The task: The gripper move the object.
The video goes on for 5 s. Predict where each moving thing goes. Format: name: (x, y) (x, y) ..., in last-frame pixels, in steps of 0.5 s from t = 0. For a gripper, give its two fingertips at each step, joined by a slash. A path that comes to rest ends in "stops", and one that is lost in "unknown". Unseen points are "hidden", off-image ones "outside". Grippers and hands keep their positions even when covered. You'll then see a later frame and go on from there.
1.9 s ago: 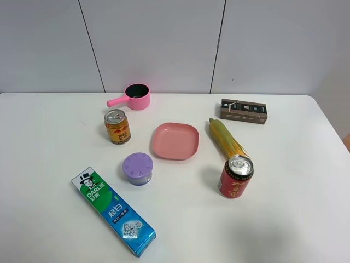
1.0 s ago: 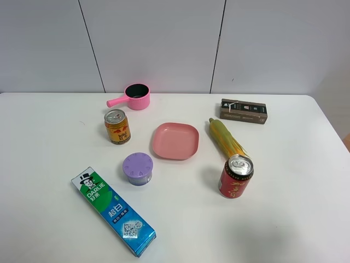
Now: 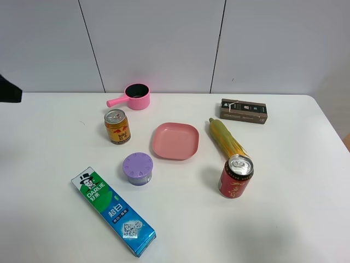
gold Red Bull can: (117, 127) (117, 127) (117, 127) (117, 127) (117, 127) (117, 127) (117, 127) (117, 127) (123, 118) (138, 105) (176, 112)
black robot gripper: (21, 98)/(21, 93) (71, 101)/(71, 95) (116, 112)/(112, 103) (123, 105)/(120, 88) (121, 111)/(121, 95) (122, 116)/(122, 101) (125, 126)/(125, 111) (124, 131)/(125, 117) (129, 125)/(130, 109) (142, 113)/(143, 96) (179, 123)/(181, 104)

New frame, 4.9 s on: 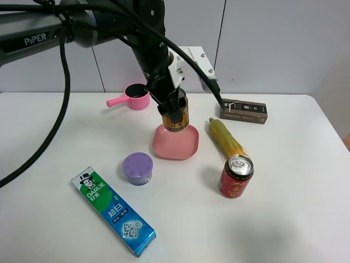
gold Red Bull can: (174, 110) (178, 124) (177, 129) (175, 129) (172, 131) stops
black robot gripper: (177, 121)/(178, 101) (180, 134)/(183, 118) (178, 139)/(182, 123) (176, 140)/(180, 124) (173, 144)/(177, 127) (172, 138)/(176, 123) (147, 90)/(153, 76) outside outside outside outside

